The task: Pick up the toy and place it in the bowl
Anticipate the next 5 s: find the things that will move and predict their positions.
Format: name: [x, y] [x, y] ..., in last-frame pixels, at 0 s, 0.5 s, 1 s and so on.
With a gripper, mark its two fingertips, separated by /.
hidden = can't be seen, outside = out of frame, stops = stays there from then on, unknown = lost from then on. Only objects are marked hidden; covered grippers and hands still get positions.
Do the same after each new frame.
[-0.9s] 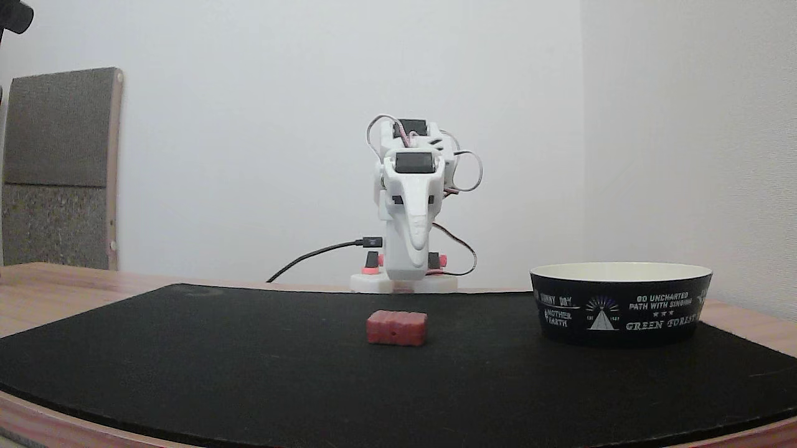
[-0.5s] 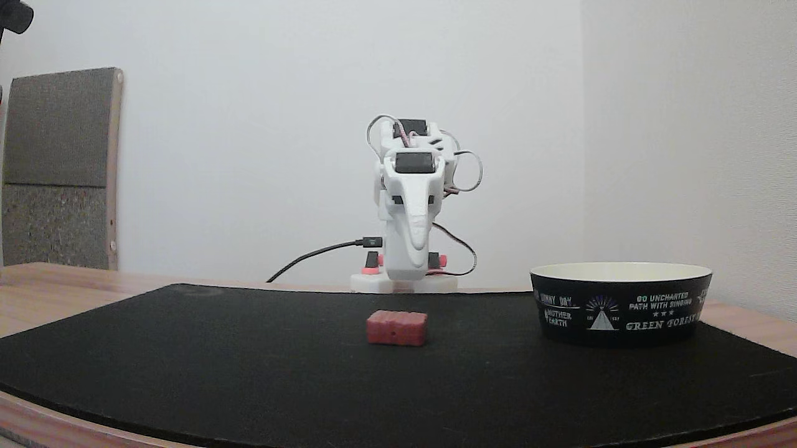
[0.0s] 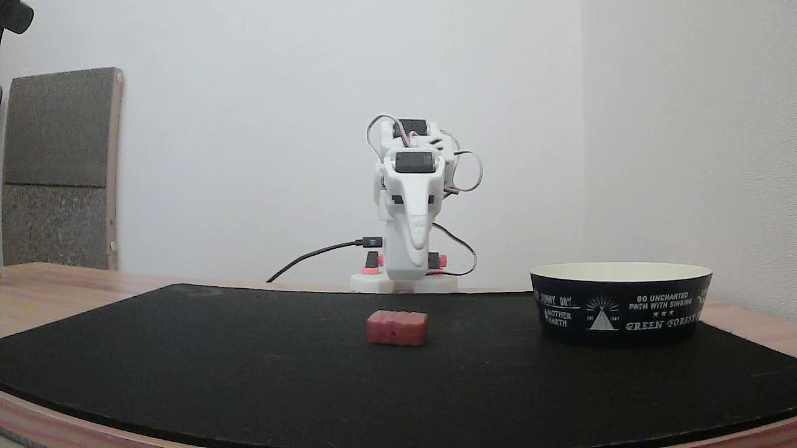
red toy block: [397, 327] [397, 327] [397, 327] [397, 327] [397, 327] [397, 327] [432, 298] [519, 226] [606, 154] [593, 255] hidden
white robot gripper: [418, 246]/[418, 263] [418, 246]/[418, 263] [420, 188]/[418, 263] [401, 235]/[403, 248] [370, 285]/[382, 274] [374, 328]/[387, 306] [417, 320]/[423, 298] [520, 237]/[506, 230] [623, 153]/[589, 163] [616, 251]/[575, 258] [497, 174]/[476, 180]

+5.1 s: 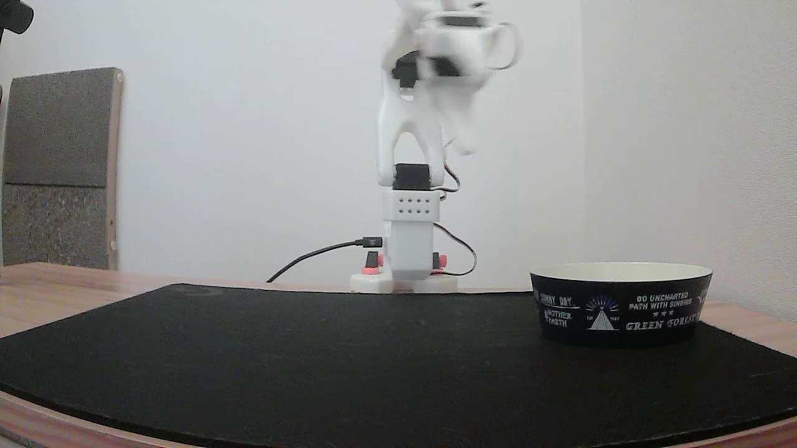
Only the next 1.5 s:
white robot gripper: [468, 149]/[453, 156] [422, 257]/[420, 264] stops

